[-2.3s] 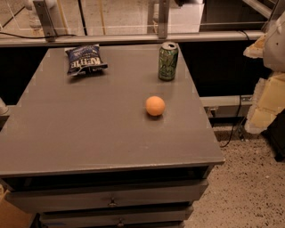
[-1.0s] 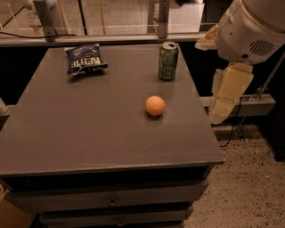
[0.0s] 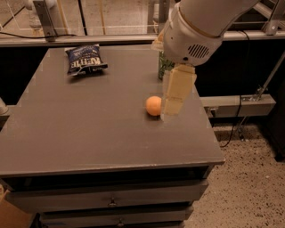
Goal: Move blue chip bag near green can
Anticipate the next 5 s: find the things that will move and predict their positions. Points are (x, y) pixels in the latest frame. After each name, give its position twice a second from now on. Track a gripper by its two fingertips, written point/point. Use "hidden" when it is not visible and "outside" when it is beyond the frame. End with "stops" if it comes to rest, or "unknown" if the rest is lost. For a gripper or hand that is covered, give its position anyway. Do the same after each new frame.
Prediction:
robot gripper: (166, 118)/(153, 46) (159, 111)/(145, 43) (146, 98)/(134, 37) (130, 91)/(123, 34) (116, 86)/(113, 32) (102, 82)/(102, 32) (91, 77)/(94, 32) (89, 77)/(93, 34) (87, 78)/(93, 36) (85, 79)/(93, 39) (83, 78)/(91, 41)

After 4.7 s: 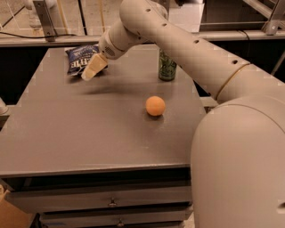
blue chip bag: (85, 60) (85, 60) (85, 60) (84, 61) (85, 60) (92, 55) (100, 50) (110, 51) (122, 53) (128, 52) (134, 50)
robot gripper: (85, 78)/(93, 39) (82, 78)/(91, 42) (81, 78)/(88, 45) (82, 72)/(85, 56) (85, 65)/(85, 60) (92, 58)/(93, 53) (100, 53)/(101, 47) (110, 53)/(111, 48) (121, 55)/(122, 50) (127, 53)/(128, 48) (133, 52)/(134, 46)

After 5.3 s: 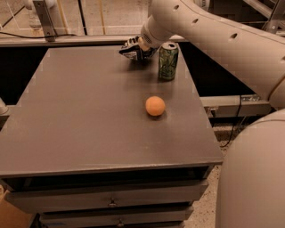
blue chip bag: (138, 49) (134, 52) (127, 56) (124, 60) (118, 67) (122, 74) (128, 79) (135, 81) (142, 82) (146, 82) (149, 80)
green can: (168, 61) (168, 61) (168, 61) (168, 61) (168, 61) (168, 61) (168, 61) (169, 61) (170, 61) (173, 61) (175, 61)
robot gripper: (137, 50)/(138, 45) (133, 54)/(134, 48) (127, 57)/(128, 52) (124, 62)/(125, 56) (120, 69)/(121, 64) (124, 77)/(125, 72) (130, 82)/(131, 77) (137, 86)/(138, 81) (145, 90)/(146, 84) (152, 90)/(153, 84) (158, 90)/(159, 84)

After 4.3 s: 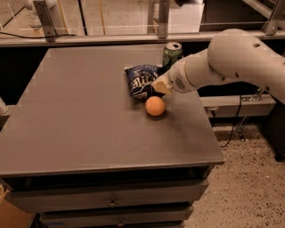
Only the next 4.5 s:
blue chip bag: (146, 82) (148, 81) (150, 80) (152, 78) (155, 74) stops
green can: (172, 61) (174, 61) (176, 62) (178, 61) (181, 60) stops
orange: (155, 106) (155, 106) (155, 106) (154, 108) (148, 115) (142, 122) (136, 118) (133, 113) (134, 114) (136, 114)
robot gripper: (150, 90)/(151, 84) (156, 90)/(157, 84) (160, 92)/(161, 87) (162, 98)/(167, 86) (161, 108)/(179, 77) (167, 106)/(186, 73) (176, 108)/(197, 74) (186, 109)/(208, 75) (195, 109)/(218, 73) (204, 109)/(228, 71)

